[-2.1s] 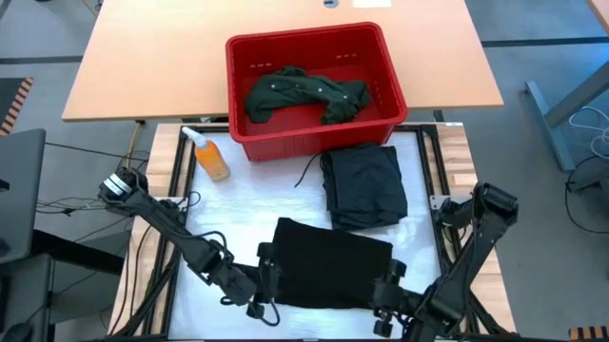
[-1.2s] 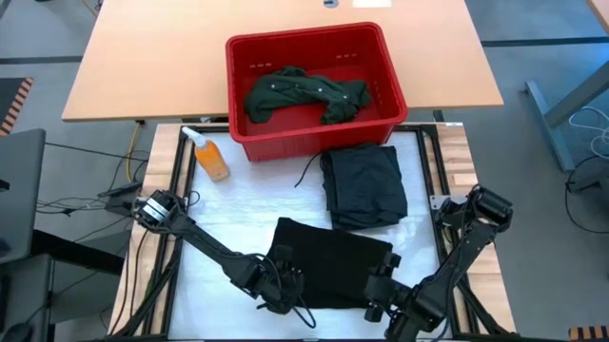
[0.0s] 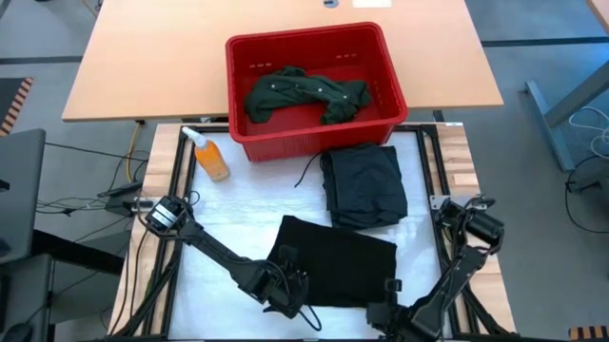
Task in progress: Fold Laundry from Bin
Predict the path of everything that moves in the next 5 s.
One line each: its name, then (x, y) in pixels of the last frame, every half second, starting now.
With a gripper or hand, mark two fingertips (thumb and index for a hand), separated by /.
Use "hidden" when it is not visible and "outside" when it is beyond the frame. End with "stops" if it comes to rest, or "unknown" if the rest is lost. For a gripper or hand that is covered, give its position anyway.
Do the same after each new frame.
black folded garment: (334, 264) (334, 264) (333, 264) (338, 270) (346, 277) (350, 279) (355, 281) (360, 283) stops
robot's left gripper: (302, 274)/(302, 274) (301, 274)/(301, 274) (301, 274)/(301, 274) (301, 274)/(301, 274) (314, 293)/(314, 293) (317, 291)/(317, 292) (324, 304)/(324, 304) (322, 296)/(319, 306) (317, 291)/(314, 303) (314, 287)/(311, 298) (316, 291)/(316, 291)
robot's right gripper: (374, 313)/(375, 300) (375, 309)/(376, 295) (376, 295)/(377, 289) (386, 284)/(386, 284) (401, 292)/(401, 291) (401, 291)/(401, 291) (413, 297)/(414, 297) (409, 309)/(413, 299) (387, 313)/(391, 300) (397, 308)/(398, 302) (408, 300)/(408, 300)

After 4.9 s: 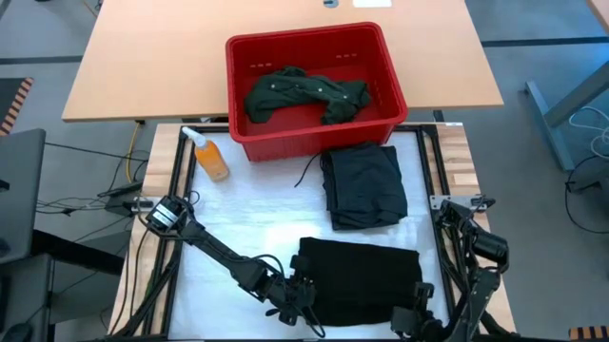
black folded garment: (360, 283) (365, 292) (366, 295) (366, 296) (357, 291) (341, 280) (333, 274) (333, 274) (334, 274) (349, 274) (361, 275)
robot's left gripper: (313, 290)/(313, 290) (316, 312)/(316, 312) (312, 318)/(311, 322) (323, 293)/(321, 302) (313, 284)/(311, 292) (289, 273)/(288, 281) (302, 274)/(301, 282) (315, 275)/(314, 283) (318, 269)/(318, 278) (336, 263)/(336, 272) (355, 267)/(356, 275)
robot's right gripper: (404, 299)/(404, 298) (417, 317)/(417, 317) (417, 326)/(418, 321) (420, 328)/(424, 319) (393, 310)/(397, 303) (384, 273)/(389, 267) (390, 267)/(398, 261) (382, 277)/(392, 268) (380, 270)/(381, 269) (394, 271)/(394, 270) (387, 267)/(388, 265)

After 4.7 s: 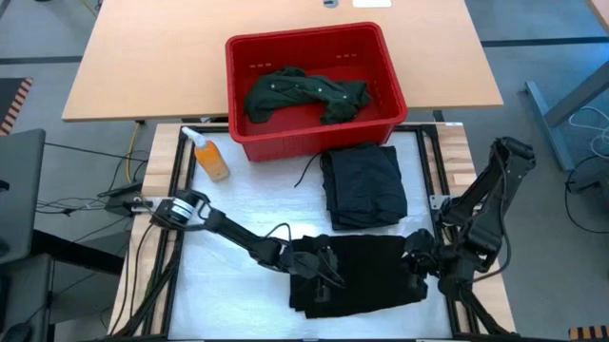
black folded garment: (358, 275) (363, 276) (362, 275) (360, 272) (358, 269) (353, 267) (347, 268) stops
robot's left gripper: (346, 267)/(346, 275) (365, 272)/(366, 280) (364, 262)/(364, 271) (367, 267)/(368, 275) (384, 264)/(385, 272) (352, 256)/(352, 265) (311, 238)/(312, 244) (311, 237)/(312, 242) (347, 253)/(347, 259) (348, 240)/(349, 245) (330, 233)/(331, 238)
robot's right gripper: (392, 267)/(392, 265) (384, 265)/(384, 263) (380, 265)/(380, 264) (371, 271)/(372, 270) (369, 271)/(369, 270) (364, 261)/(365, 260) (338, 265)/(339, 262) (339, 275)/(342, 263) (360, 281)/(364, 266) (351, 282)/(355, 270) (354, 291)/(357, 279)

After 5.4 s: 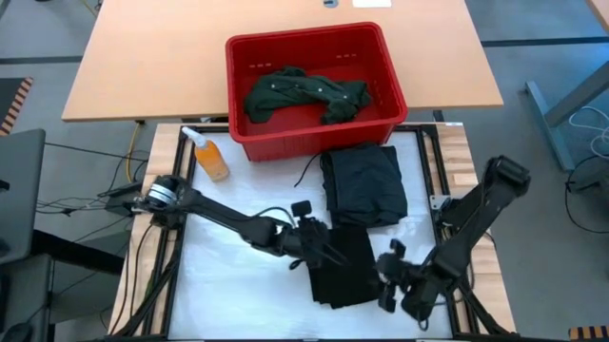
black folded garment: (344, 267) (344, 267) (344, 267) (343, 267) (341, 267) (341, 267) (341, 267) (341, 269) (342, 271) (344, 250) (345, 223)
robot's left gripper: (326, 224)/(327, 230) (298, 239)/(302, 250) (296, 255)/(304, 263) (307, 257)/(314, 264) (311, 258)/(320, 265) (312, 257)/(320, 268) (306, 261)/(316, 269) (316, 265)/(326, 273) (325, 263)/(328, 266) (338, 262)/(338, 262) (342, 224)/(343, 225)
robot's right gripper: (362, 279)/(365, 267) (377, 251)/(385, 239) (373, 257)/(380, 249) (368, 263)/(375, 256) (363, 266)/(370, 258) (363, 266)/(370, 258) (363, 268)/(370, 259) (362, 269)/(369, 260) (360, 269)/(362, 264) (352, 275)/(352, 273) (353, 233)/(353, 231)

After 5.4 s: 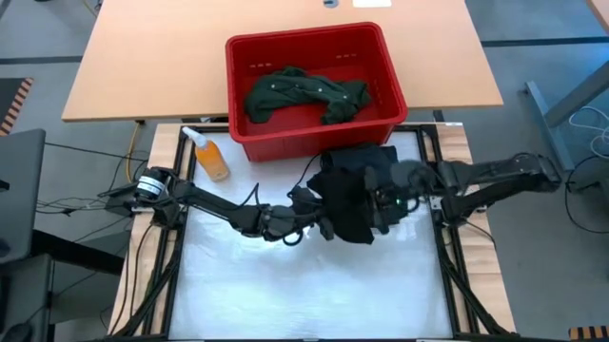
black folded garment: (346, 202) (355, 190) (362, 179) stops
robot's left gripper: (339, 200)/(340, 201) (337, 185)/(338, 186) (344, 180)/(345, 180) (342, 179)/(348, 183) (323, 173)/(330, 179) (337, 171)/(344, 181) (326, 156)/(334, 163) (325, 158)/(331, 168) (343, 189)/(346, 200) (322, 151)/(326, 163) (269, 73)/(277, 78)
robot's right gripper: (343, 207)/(343, 205) (355, 191)/(354, 190) (382, 174)/(383, 173) (388, 166)/(393, 161) (375, 167)/(377, 160) (360, 158)/(360, 158) (365, 148)/(366, 148) (364, 167)/(364, 166) (367, 203)/(368, 202) (365, 172)/(365, 171) (354, 113)/(355, 112)

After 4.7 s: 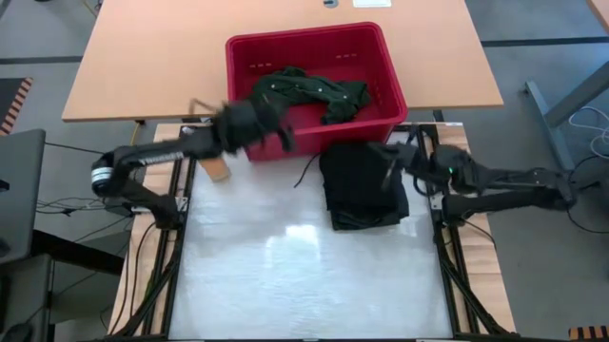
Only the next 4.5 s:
dark green buttoned shirt: (305, 94) (305, 94) (305, 94) (306, 89) (307, 75) (316, 67) (366, 209) (293, 248) (299, 257) (303, 262)
hand on the left: outside outside (259, 319)/(248, 292) (264, 336)/(255, 309) outside outside outside outside outside outside
hand on the right: outside outside (350, 323)/(364, 299) (343, 310)/(356, 283) (350, 317)/(364, 286) outside outside outside outside outside
robot's left gripper: (295, 102)/(303, 113) (275, 65)/(281, 69) (286, 73)/(290, 78) (287, 90)/(294, 96) (260, 105)/(271, 112) (221, 131)/(232, 138) (248, 173)/(251, 184) (254, 182)/(255, 193) (262, 198)/(265, 205) (270, 216)/(273, 226)
robot's right gripper: (367, 144)/(367, 143) (342, 96)/(342, 95) (325, 82)/(331, 79) (323, 102)/(333, 89) (324, 88)/(325, 88) (325, 23)/(325, 22) (367, 134)/(366, 133) (302, 227)/(301, 226) (314, 248)/(312, 245) (331, 257)/(330, 247)

